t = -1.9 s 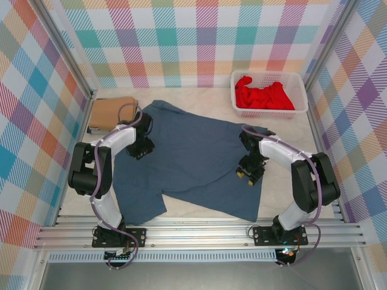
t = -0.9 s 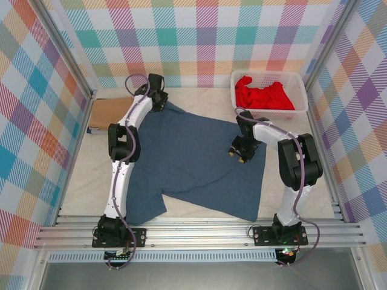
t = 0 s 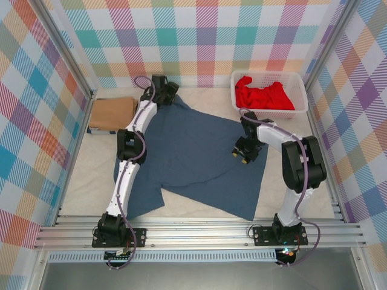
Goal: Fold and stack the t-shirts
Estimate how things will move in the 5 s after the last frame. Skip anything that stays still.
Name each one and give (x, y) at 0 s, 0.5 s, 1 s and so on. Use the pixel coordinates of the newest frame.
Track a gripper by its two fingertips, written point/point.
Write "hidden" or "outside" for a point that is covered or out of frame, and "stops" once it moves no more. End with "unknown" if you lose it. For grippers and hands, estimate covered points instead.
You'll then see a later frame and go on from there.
blue t-shirt: (187, 160) (187, 160) (189, 156) (194, 141) (195, 141) (196, 140) (195, 128) (196, 134) (197, 141) (197, 148) (194, 135)
robot's left gripper: (173, 96)/(177, 88) (138, 134)/(143, 127) (145, 163)/(149, 159) (144, 143)/(153, 136) (139, 189)/(149, 183) (146, 181)/(146, 181) (144, 134)/(144, 134) (130, 108)/(130, 108) (148, 197)/(154, 192) (135, 183)/(145, 176) (136, 176)/(141, 173)
robot's right gripper: (236, 156)/(242, 160) (243, 176)/(250, 183) (245, 180)/(249, 185) (257, 156)/(264, 163) (258, 180)/(266, 190) (258, 181)/(262, 187) (260, 143)/(260, 143) (271, 119)/(271, 119) (270, 177)/(270, 177) (270, 171)/(270, 172) (268, 171)/(269, 171)

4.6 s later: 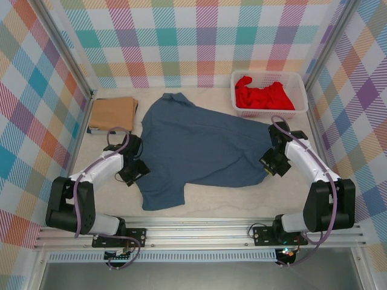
blue t-shirt: (197, 150) (193, 131) (190, 113) (185, 104) (197, 115) (200, 92) (197, 130) (191, 153) (187, 154) stops
robot's left gripper: (134, 181)/(144, 175) (140, 172)/(140, 172) (119, 95)/(119, 95) (78, 47)/(78, 47) (125, 37)/(125, 37) (115, 72)/(115, 71) (140, 177)/(140, 177) (132, 175)/(132, 174) (120, 169)/(121, 169) (126, 150)/(132, 145) (168, 152)/(172, 149)
robot's right gripper: (269, 171)/(270, 172) (268, 170)/(268, 170) (279, 100)/(279, 100) (316, 73)/(316, 74) (291, 64)/(291, 64) (292, 91)/(292, 91) (266, 173)/(266, 174) (262, 179)/(262, 179) (254, 186)/(257, 190) (258, 136)/(263, 141) (251, 129)/(255, 133)

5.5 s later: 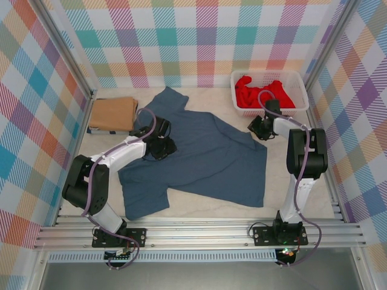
blue t-shirt: (187, 156) (187, 156) (188, 155) (189, 154) (190, 154) (190, 154) (190, 154) (193, 154) (196, 154) (196, 154) (196, 149)
robot's left gripper: (169, 152)/(173, 150) (169, 152)/(172, 150) (169, 152)/(171, 151) (168, 153)/(170, 152) (166, 155)/(169, 153) (141, 157)/(147, 152) (140, 166)/(145, 163) (143, 169)/(148, 166) (146, 167)/(155, 163) (147, 189)/(152, 186) (147, 163)/(152, 161)
robot's right gripper: (250, 129)/(253, 132) (249, 132)/(251, 134) (256, 131)/(256, 131) (265, 123)/(265, 123) (266, 120)/(269, 123) (263, 124)/(270, 131) (246, 168)/(254, 176) (255, 175)/(260, 184) (259, 164)/(266, 173) (256, 169)/(264, 177) (254, 170)/(262, 178)

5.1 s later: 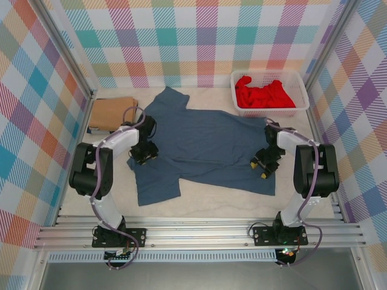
blue t-shirt: (196, 148) (197, 148) (198, 149) (199, 148) (199, 147) (199, 147) (199, 147) (199, 149) (199, 152) (200, 155) (201, 151)
robot's left gripper: (145, 162)/(152, 158) (135, 207)/(144, 202) (141, 203)/(141, 202) (148, 182)/(148, 182) (149, 180)/(150, 180) (150, 178)/(150, 178) (150, 174)/(150, 174) (142, 175)/(142, 175) (133, 195)/(133, 195) (143, 184)/(143, 184) (150, 154)/(150, 154)
robot's right gripper: (255, 168)/(262, 175) (258, 170)/(267, 179) (258, 173)/(265, 181) (270, 187)/(276, 197) (270, 190)/(275, 200) (270, 194)/(273, 200) (270, 194)/(270, 194) (275, 182)/(275, 182) (278, 194)/(278, 195) (276, 198)/(276, 198) (274, 182)/(274, 182)

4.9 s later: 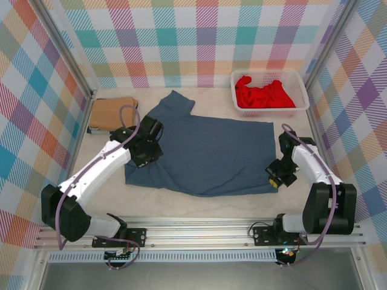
robot's left gripper: (152, 158)/(152, 158) (149, 144)/(149, 144) (150, 138)/(150, 138) (147, 136)/(147, 136) (146, 136)/(146, 136) (148, 135)/(148, 135) (151, 130)/(151, 130) (153, 126)/(154, 126) (156, 127)/(156, 127) (155, 128)/(163, 124) (160, 155)/(166, 151)
robot's right gripper: (274, 184)/(274, 184) (275, 180)/(275, 180) (275, 173)/(275, 173) (275, 170)/(275, 170) (275, 167)/(275, 167) (274, 166)/(274, 166) (273, 165)/(273, 165) (274, 166)/(274, 166) (271, 164)/(275, 167) (267, 153)/(276, 160) (255, 161)/(263, 168)

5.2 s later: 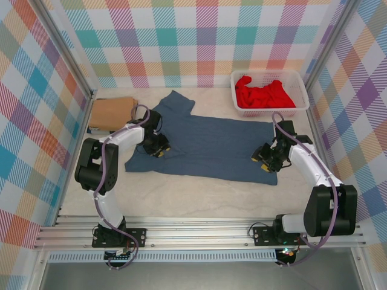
blue t-shirt: (199, 144) (199, 144) (199, 144) (199, 144) (199, 144) (199, 144) (199, 144) (198, 144) (197, 153) stops
robot's left gripper: (163, 153)/(167, 150) (164, 157)/(169, 154) (171, 147)/(171, 147) (179, 133)/(179, 133) (188, 137)/(188, 137) (178, 132)/(187, 130) (142, 163)/(146, 159) (138, 159)/(141, 158) (135, 176)/(139, 174) (146, 145)/(151, 141) (146, 160)/(150, 157)
robot's right gripper: (254, 159)/(262, 166) (254, 159)/(262, 166) (254, 158)/(262, 165) (257, 153)/(264, 159) (257, 153)/(264, 159) (258, 153)/(267, 162) (267, 171)/(271, 178) (269, 176)/(274, 183) (273, 182)/(279, 189) (264, 151)/(270, 158) (260, 162)/(266, 169)

